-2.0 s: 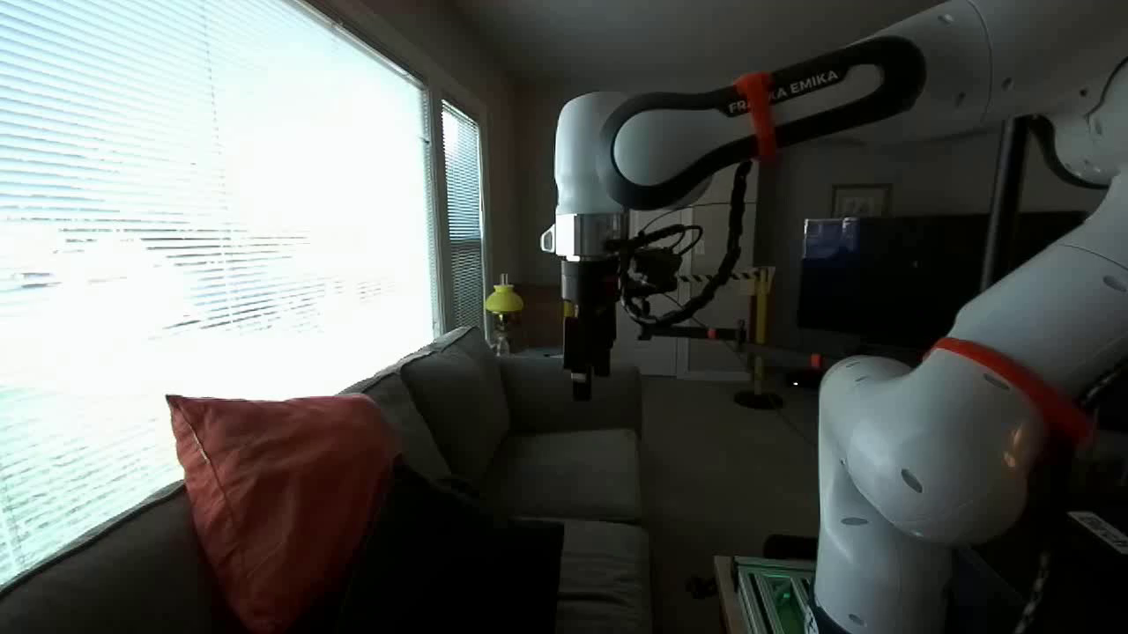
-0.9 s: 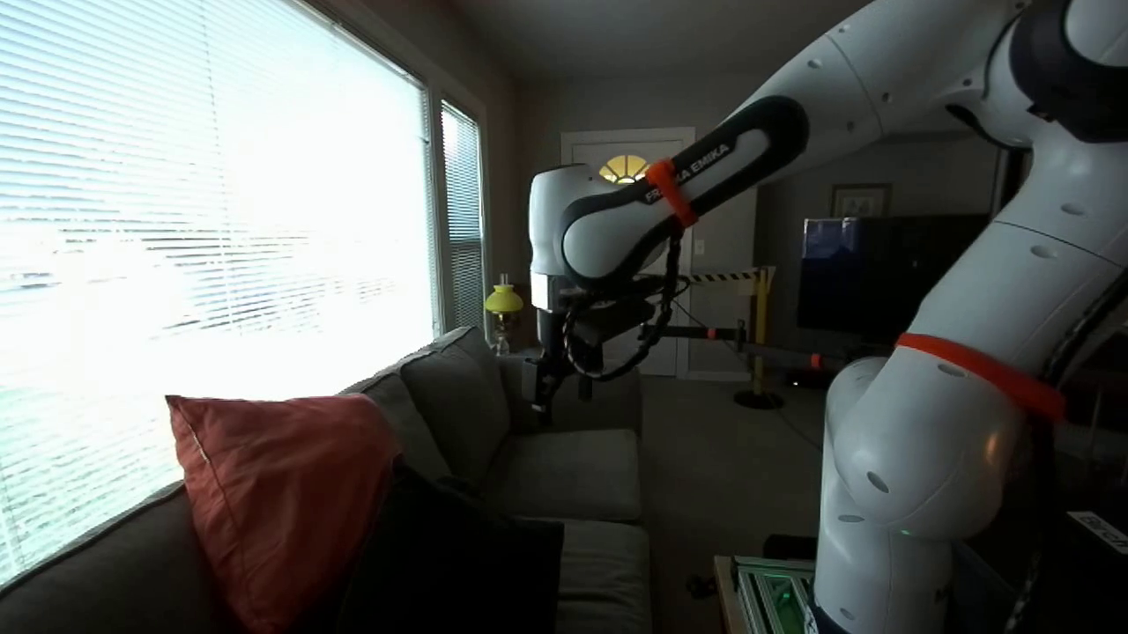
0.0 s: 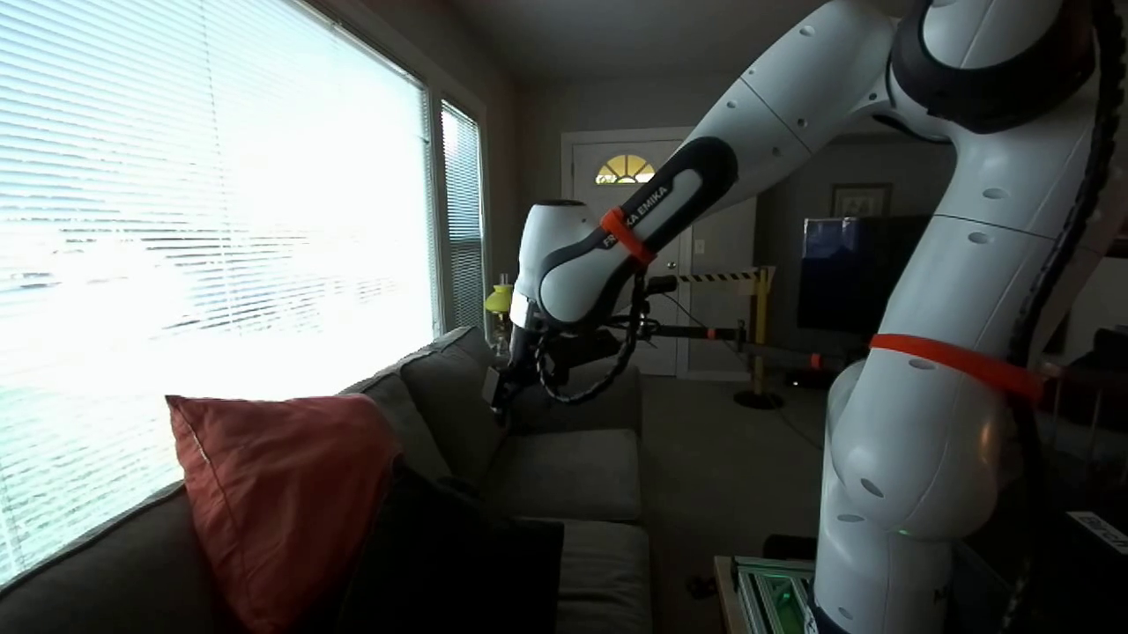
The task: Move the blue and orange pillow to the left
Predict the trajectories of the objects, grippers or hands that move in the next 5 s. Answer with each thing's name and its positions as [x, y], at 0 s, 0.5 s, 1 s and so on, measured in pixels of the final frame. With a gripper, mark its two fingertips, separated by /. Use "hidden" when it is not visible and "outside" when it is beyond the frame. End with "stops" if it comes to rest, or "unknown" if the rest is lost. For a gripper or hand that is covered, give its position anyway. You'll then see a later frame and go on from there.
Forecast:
gripper: [543, 408]/[502, 424] [510, 426]/[469, 434] [482, 425]/[444, 433] [482, 441]/[447, 455] [481, 443]/[446, 457] [467, 446]/[429, 458] [450, 457]/[413, 470] [432, 474]/[408, 484] [429, 499]/[425, 501] stops

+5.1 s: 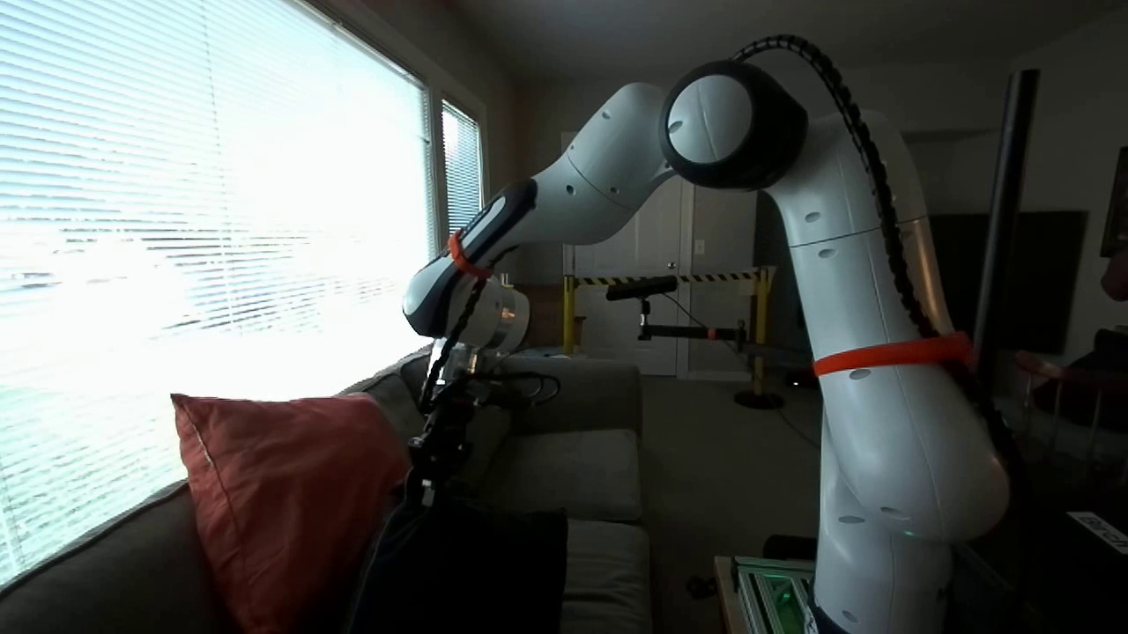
dark blue pillow: [457, 567] [440, 566] [428, 578] [431, 573] stops
gripper: [434, 506]/[432, 506] [434, 516]/[432, 516] [415, 558]/[413, 559] [391, 620]/[389, 621] outside outside outside outside outside [286, 579]/[229, 621] [339, 544]/[293, 589]

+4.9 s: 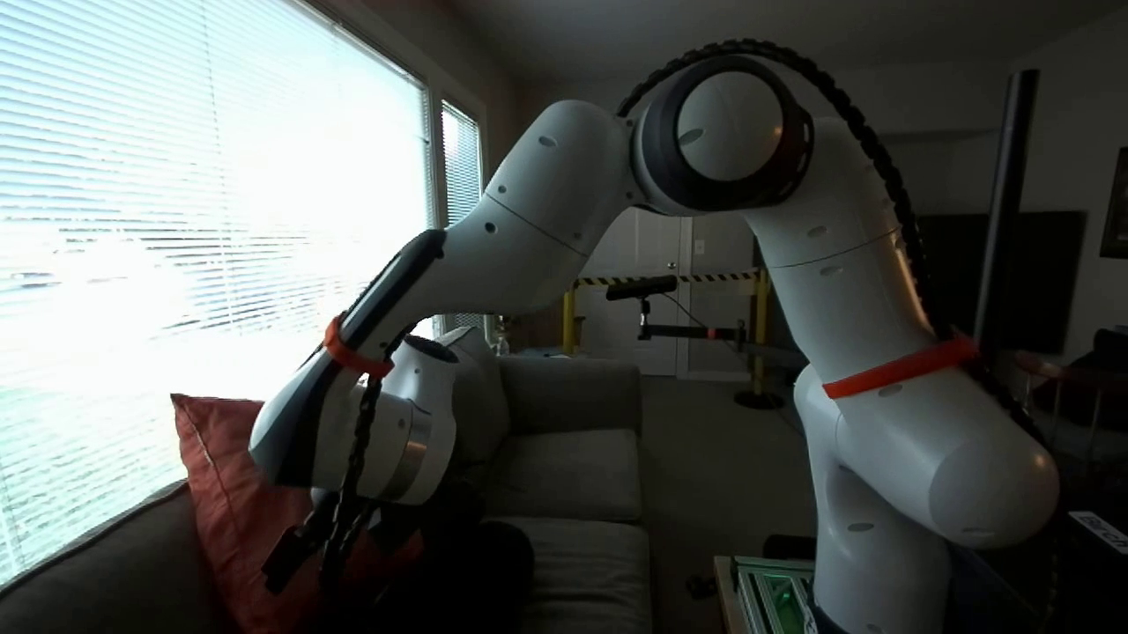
orange pillow: [296, 504] [296, 504] [296, 504] [296, 504] [296, 504] [299, 500] [302, 501] [304, 506] [317, 541] [321, 574] [311, 597]
gripper: [324, 544]/[275, 588] [354, 554]/[311, 603] [306, 565]/[249, 616] [307, 573]/[250, 628] [298, 597]/[263, 632] [323, 598]/[321, 600] [341, 584]/[340, 585] [336, 574]/[335, 574] [316, 565]/[316, 566] [306, 586]/[305, 587] [269, 626]/[268, 627]

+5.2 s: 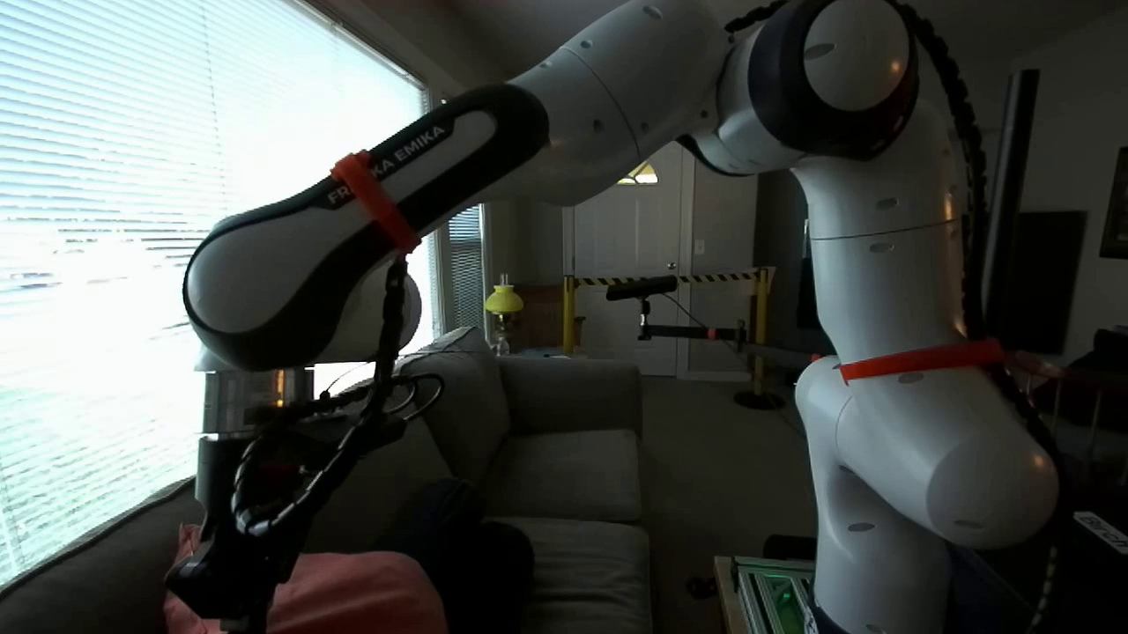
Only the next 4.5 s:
orange pillow: [305, 606] [309, 615] [312, 612] [297, 606] [269, 612] [263, 616] [335, 617] [404, 616] hidden hidden
gripper: outside outside outside outside outside outside outside outside [149, 497]/[28, 544] [226, 479]/[139, 531]

